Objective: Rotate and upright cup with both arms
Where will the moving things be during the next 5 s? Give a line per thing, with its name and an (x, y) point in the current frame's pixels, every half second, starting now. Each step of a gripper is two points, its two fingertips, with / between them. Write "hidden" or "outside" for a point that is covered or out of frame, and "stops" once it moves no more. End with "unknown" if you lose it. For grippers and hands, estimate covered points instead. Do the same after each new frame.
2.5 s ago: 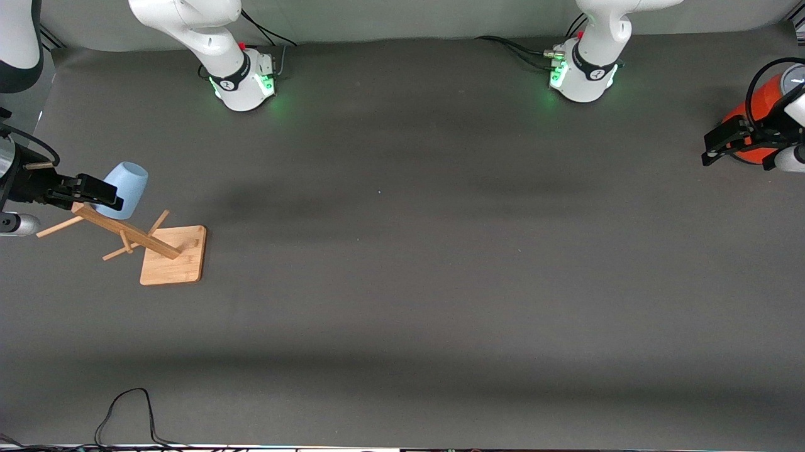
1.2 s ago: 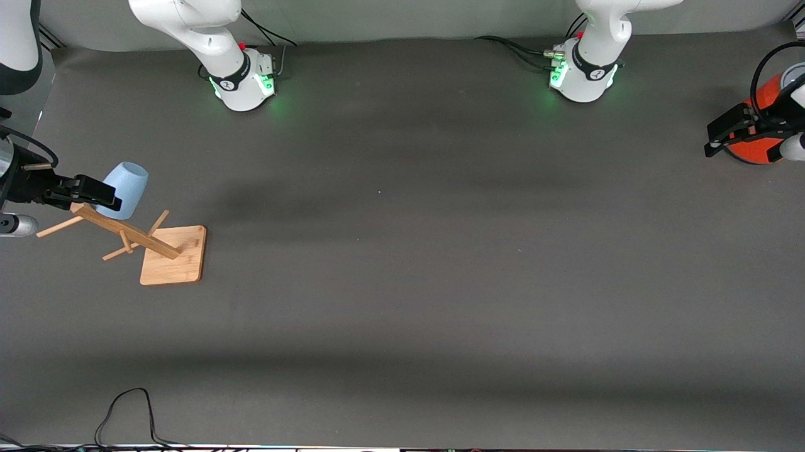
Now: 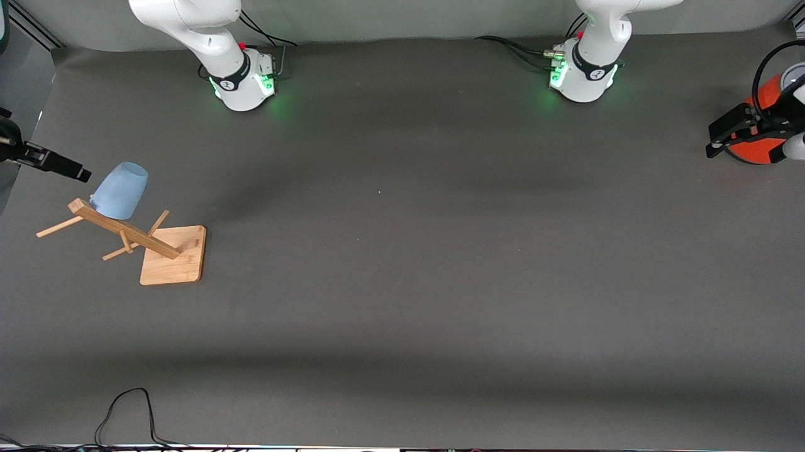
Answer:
light blue cup: (121, 190) (121, 190) (121, 190) (121, 189) (120, 189) (119, 187) (118, 152) (190, 136) (276, 140) (326, 162) (376, 184)
robot's right gripper: (47, 163)/(87, 178) (59, 161)/(88, 187) (92, 183)/(114, 208) (110, 187)/(133, 210) (115, 190)/(134, 209) (111, 185)/(130, 204) (111, 151)/(130, 171) (181, 129)/(197, 153) (291, 133)/(301, 162) (373, 164)/(377, 193) (404, 179)/(405, 205)

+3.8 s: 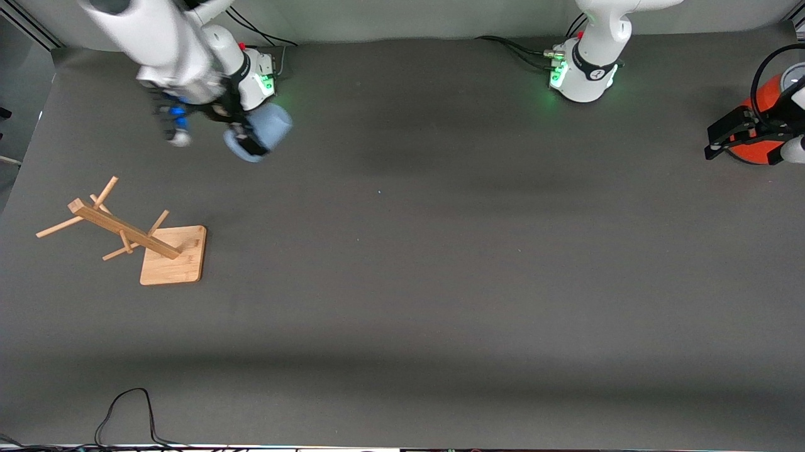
light blue cup: (258, 132) (308, 154) (358, 176) (408, 199) (414, 204) (413, 207) (413, 214) stops
robot's left gripper: (709, 155)/(768, 160) (710, 157)/(768, 161) (718, 162)/(774, 164) (714, 161)/(768, 162) (714, 161)/(768, 162) (694, 169)/(746, 169) (635, 175)/(685, 176) (534, 188)/(580, 183) (445, 209)/(485, 198) (392, 204)/(425, 194) (386, 205)/(414, 197)
robot's right gripper: (252, 125)/(264, 153) (349, 155)/(356, 184) (398, 173)/(400, 200) (405, 189)/(404, 214) (407, 193)/(405, 218) (408, 192)/(406, 221) (402, 180)/(401, 212) (338, 159)/(346, 198) (218, 161)/(241, 200) (109, 167)/(142, 197) (70, 179)/(110, 194)

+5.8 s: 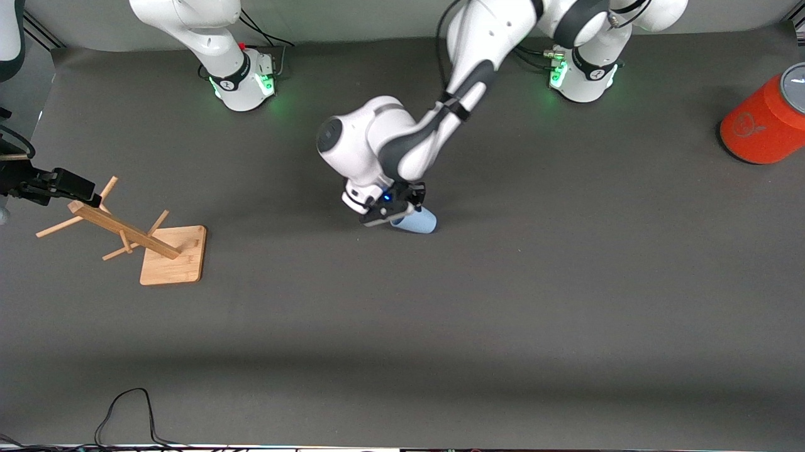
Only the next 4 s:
light blue cup: (414, 218) hidden (478, 227) (472, 218) (449, 208) (433, 203) (417, 198) (410, 196) (410, 196)
robot's left gripper: (414, 210)/(419, 209) (461, 229)/(463, 229) (501, 226)/(503, 226) (475, 212)/(477, 212) (463, 203)/(465, 203) (425, 181)/(426, 180) (415, 195)/(430, 190) (445, 199)/(481, 190) (598, 200)/(645, 198)

